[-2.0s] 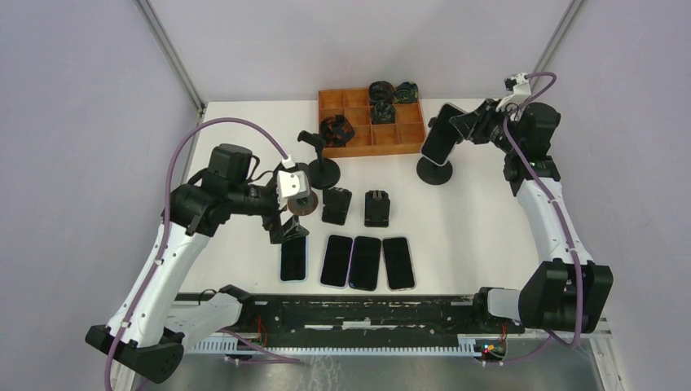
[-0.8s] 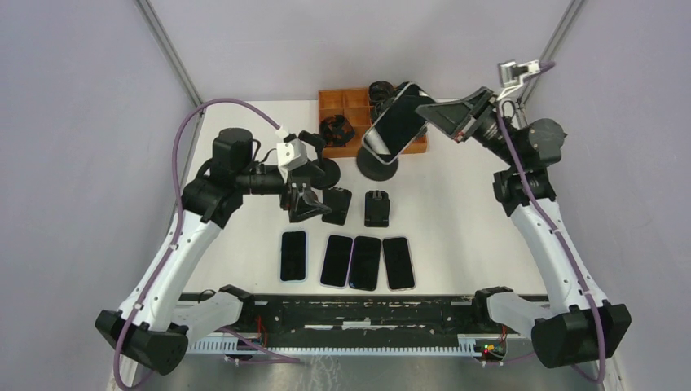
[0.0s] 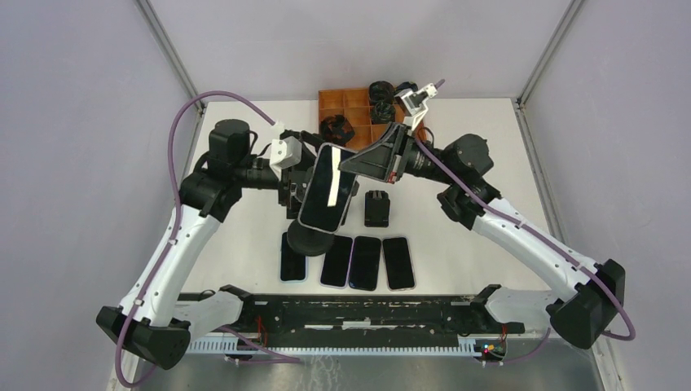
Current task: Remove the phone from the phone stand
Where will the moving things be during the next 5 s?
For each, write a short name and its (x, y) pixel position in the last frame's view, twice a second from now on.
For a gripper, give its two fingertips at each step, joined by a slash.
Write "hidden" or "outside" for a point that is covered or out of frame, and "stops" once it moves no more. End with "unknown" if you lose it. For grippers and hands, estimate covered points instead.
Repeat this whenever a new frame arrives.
black smartphone: (327, 188) (316, 206) (315, 231) (312, 246) (310, 257) (313, 255) (337, 229) (373, 189) (415, 219) (424, 252) (425, 249)
black phone stand with round base: (316, 221) (306, 231) (296, 245) (293, 251) (297, 255) (301, 253) (302, 249) stops
robot's left gripper: (332, 172)/(332, 207) (326, 194)/(324, 213) (316, 220)/(311, 238) (314, 225)/(309, 243) (315, 240)/(308, 258) (319, 234)/(312, 253) (317, 234)/(310, 253) (307, 245)/(299, 263) (306, 240)/(299, 258) stops
robot's right gripper: (340, 162)/(340, 162) (326, 181)/(325, 180) (329, 197)/(326, 180) (314, 237)/(312, 219) (310, 245)/(310, 242) (315, 240)/(315, 236) (328, 221)/(328, 217) (390, 140)/(393, 136) (414, 210)/(417, 209) (421, 240)/(424, 239) (419, 228)/(437, 221)

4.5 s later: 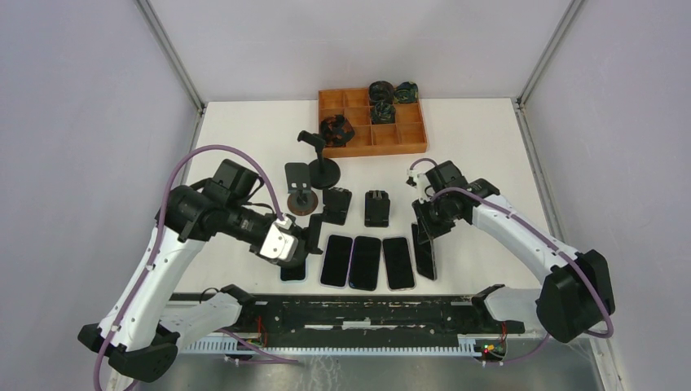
black phone stand with round base: (300, 244) (301, 244) (301, 243) (302, 243) (303, 244) (304, 245) (304, 245) (313, 240) (380, 175) (417, 168) (412, 153)
robot's left gripper: (306, 239)/(299, 258) (306, 239)/(299, 258) (309, 240)/(302, 258) (310, 240)/(302, 258) (310, 240)/(302, 258) (309, 239)/(302, 257) (308, 238)/(301, 257) (314, 209)/(303, 250) (310, 173)/(314, 215) (306, 154)/(321, 190) (295, 153)/(317, 180)
robot's right gripper: (420, 240)/(423, 238) (420, 226)/(437, 219) (358, 203)/(370, 176) (322, 233)/(322, 200) (314, 257)/(313, 229) (308, 266)/(309, 243) (300, 263)/(302, 249) (315, 229)/(318, 219) (384, 156)/(392, 149) (416, 143)/(425, 140) (413, 132)/(421, 129)

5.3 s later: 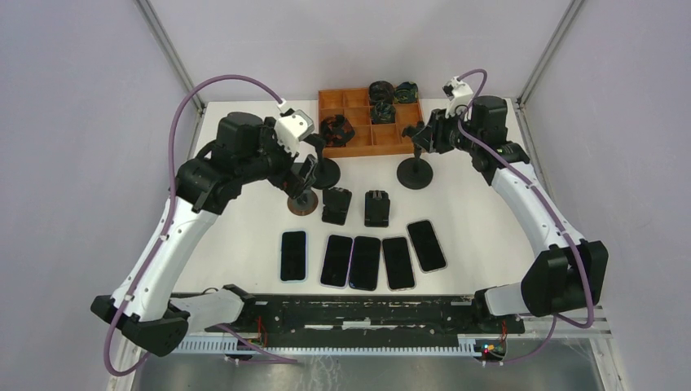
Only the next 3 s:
robot's left gripper: (289, 154)/(315, 178) (280, 151)/(308, 171) (241, 156)/(269, 163) (250, 186)/(276, 192) (254, 186)/(280, 190) (253, 191)/(279, 195) (249, 180)/(277, 183)
robot's right gripper: (415, 137)/(423, 135) (422, 125)/(452, 119) (486, 143)/(523, 154) (483, 200)/(515, 210) (479, 203)/(511, 212) (471, 188)/(504, 192) (470, 188)/(503, 190)

